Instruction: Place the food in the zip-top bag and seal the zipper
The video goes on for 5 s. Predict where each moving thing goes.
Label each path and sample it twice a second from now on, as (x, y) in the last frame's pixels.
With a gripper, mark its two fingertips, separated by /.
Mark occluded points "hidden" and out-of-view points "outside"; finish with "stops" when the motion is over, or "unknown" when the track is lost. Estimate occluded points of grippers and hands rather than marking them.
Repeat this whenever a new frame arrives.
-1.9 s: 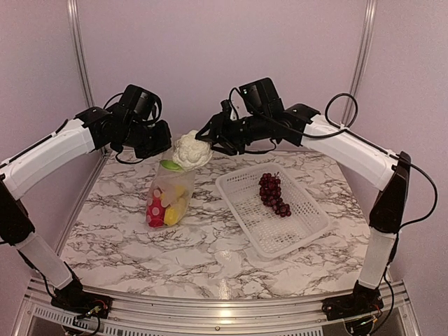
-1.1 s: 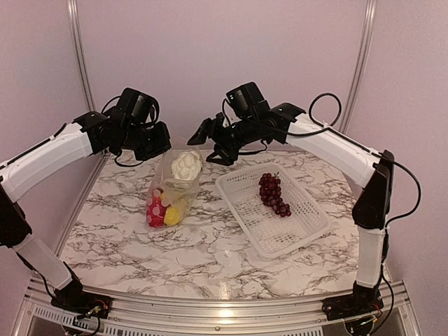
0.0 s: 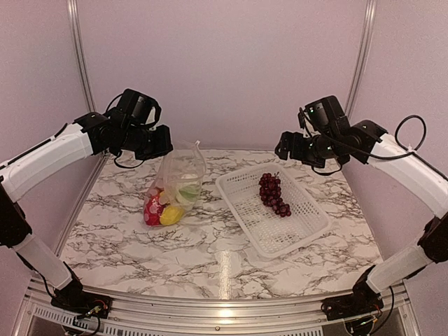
white cauliflower with green leaves: (186, 189) (195, 197) (197, 199) (196, 199) stops
bunch of dark red grapes: (273, 195) (273, 195) (273, 195) (273, 195) (273, 195) (273, 195) (273, 195) (272, 195) (272, 177) (272, 151) (257, 132)
clear zip-top bag: (176, 184) (186, 186) (187, 187) (186, 186) stops
red toy fruit: (153, 211) (162, 210) stops
orange toy fruit: (157, 194) hidden hidden hidden (185, 190) stops
robot's left gripper: (171, 148)/(171, 148) (178, 144)/(179, 144) (180, 151)/(180, 151) (176, 151)/(176, 151) (174, 151)/(174, 151) (172, 151)/(172, 151) (171, 152)/(171, 152) (171, 152)/(171, 152) (170, 152)/(170, 152) (172, 154)/(172, 154) (175, 155)/(175, 155)
robot's right gripper: (275, 151)/(300, 157) (278, 167)/(293, 168) (279, 171)/(288, 173) (271, 171)/(280, 173) (272, 174)/(281, 175) (269, 172)/(277, 174) (269, 170)/(275, 171) (272, 174)/(272, 174) (279, 154)/(279, 154) (286, 109)/(286, 109) (267, 93)/(267, 93)

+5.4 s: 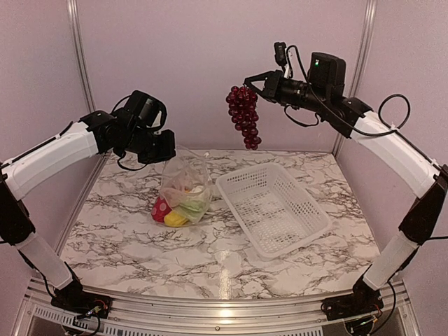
bunch of dark red grapes: (244, 115) (216, 120) (185, 127) (191, 139) (185, 142) (178, 140) (175, 155) (177, 182) (177, 184) (179, 185) (181, 187)
robot's left gripper: (174, 154)/(174, 154) (172, 152)/(172, 152) (170, 152)/(170, 152) (167, 150)/(167, 150) (168, 150)/(168, 150) (166, 149)/(166, 149) (165, 149)/(165, 149) (165, 149)/(165, 149) (165, 152)/(165, 152) (166, 152)/(166, 152) (168, 154)/(170, 153)
robot's right gripper: (245, 82)/(245, 82) (222, 74)/(222, 74) (194, 89)/(194, 89) (190, 121)/(190, 121) (183, 93)/(183, 93) (172, 110)/(172, 110) (169, 120)/(169, 120) (183, 128)/(187, 131) (197, 147)/(202, 148) (192, 163)/(198, 164) (197, 171)/(197, 171)

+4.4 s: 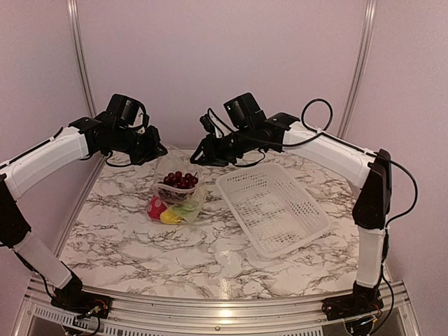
white cauliflower with green leaves: (188, 203) (189, 204) (189, 200) (192, 199) (192, 199) (198, 198) (206, 198) (207, 197) (206, 198) (200, 202) (186, 207)
bunch of dark red grapes: (178, 185) (181, 186) (180, 193) (183, 193) (184, 192) (188, 193) (189, 197) (188, 197) (190, 198) (182, 199) (167, 199)
clear zip-top bag: (178, 186) (180, 186) (180, 188) (184, 187) (185, 186) (190, 184) (196, 183) (197, 182) (198, 182) (194, 186) (182, 188)
red toy fruit: (157, 208) (157, 208) (158, 210) (163, 211) (164, 211) (175, 215) (188, 222) (190, 223) (190, 223) (176, 225) (158, 224)
long yellow toy vegetable: (171, 215) (171, 216) (175, 216) (179, 216) (180, 216) (192, 218) (206, 223) (208, 223) (207, 223) (193, 228) (173, 231)
robot's left gripper: (166, 152)/(166, 152) (168, 152)/(168, 152) (167, 167)/(176, 164) (158, 183)/(168, 182) (166, 185)/(166, 185) (171, 157)/(171, 157) (157, 178)/(173, 178) (161, 186)/(179, 191) (174, 184)/(180, 187) (175, 171)/(175, 172) (153, 172)/(153, 172)
robot's right gripper: (191, 161)/(198, 163) (196, 170)/(197, 170) (203, 163)/(203, 163) (205, 158)/(205, 158) (206, 158)/(206, 158) (208, 139)/(208, 139) (212, 147)/(212, 147) (211, 144)/(211, 144) (212, 143)/(213, 144) (239, 131)/(243, 137) (231, 158)/(234, 157)

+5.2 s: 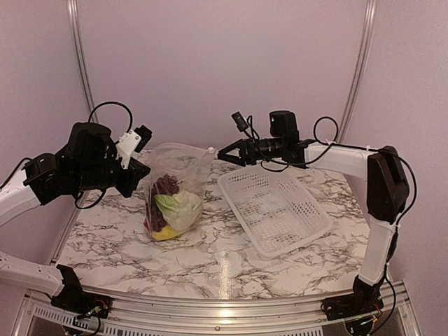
white cauliflower with green leaves: (180, 209) (176, 208) (175, 208) (180, 207) (190, 206) (204, 208) (203, 215) (207, 220) (208, 221) stops
bunch of dark red grapes: (162, 199) (159, 198) (158, 197) (163, 196) (175, 196) (189, 198) (191, 204) (196, 207) stops
clear zip-top bag: (176, 188) (172, 187) (172, 186) (175, 186) (183, 184) (193, 187) (190, 194) (195, 198) (196, 199) stops
long yellow toy vegetable: (167, 231) (163, 228) (161, 227) (168, 227) (185, 227) (205, 232) (208, 237) (209, 241) stops
orange toy fruit: hidden hidden hidden hidden hidden (230, 217) (233, 222) (237, 229) stops
yellow toy lemon: hidden hidden hidden hidden hidden (229, 207) (230, 213) (233, 221) stops
robot's left gripper: (148, 170)/(149, 170) (141, 166)/(142, 166) (142, 166)/(142, 166) (142, 166)/(143, 166) (142, 166)/(142, 166) (140, 147)/(156, 159) (185, 122)/(197, 134) (205, 145)/(210, 153) (211, 153)/(213, 157) stops
robot's right gripper: (218, 157)/(220, 155) (205, 159)/(204, 155) (217, 167)/(217, 162) (200, 166)/(200, 163) (200, 165)/(200, 165) (206, 150)/(206, 150) (206, 157)/(206, 157) (211, 167)/(211, 167) (212, 169)/(212, 169) (211, 170)/(212, 167) (213, 166)/(213, 166)

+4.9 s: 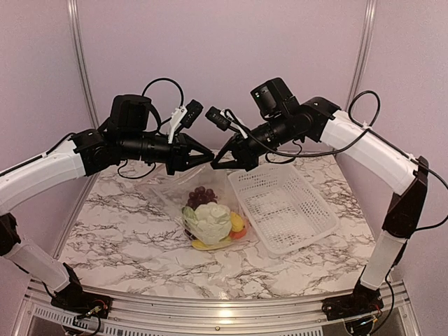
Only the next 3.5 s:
white cauliflower with green leaves: (209, 223) (214, 220) (222, 216) (226, 212) (227, 211) (226, 211) (225, 211) (231, 220)
bunch of dark red grapes: (198, 209) (200, 208) (205, 207) (209, 205) (209, 204) (209, 204) (210, 204) (215, 208)
clear zip-top bag: (197, 200) (203, 198) (212, 196) (217, 194) (218, 193) (216, 193) (216, 193) (222, 202)
long yellow toy vegetable: (211, 242) (213, 240) (219, 239) (224, 237) (225, 236) (225, 235) (224, 235) (225, 239)
orange toy fruit: (237, 230) (240, 227) (244, 224) (247, 221) (248, 219) (248, 219) (248, 220) hidden
yellow toy lemon: (235, 222) (239, 218) (244, 215) (248, 212) (248, 210) (248, 210) (247, 211) (251, 218)
robot's left gripper: (212, 155)/(213, 157) (208, 159)/(209, 161) (185, 168)/(186, 169) (173, 177)/(174, 179) (164, 181)/(166, 182) (161, 182)/(162, 183) (157, 178)/(165, 186) (148, 152)/(167, 162)
robot's right gripper: (212, 167)/(212, 167) (221, 162)/(221, 162) (239, 151)/(239, 151) (245, 147)/(245, 147) (244, 147)/(244, 147) (243, 147)/(243, 147) (244, 145)/(245, 144) (239, 132)/(244, 130)

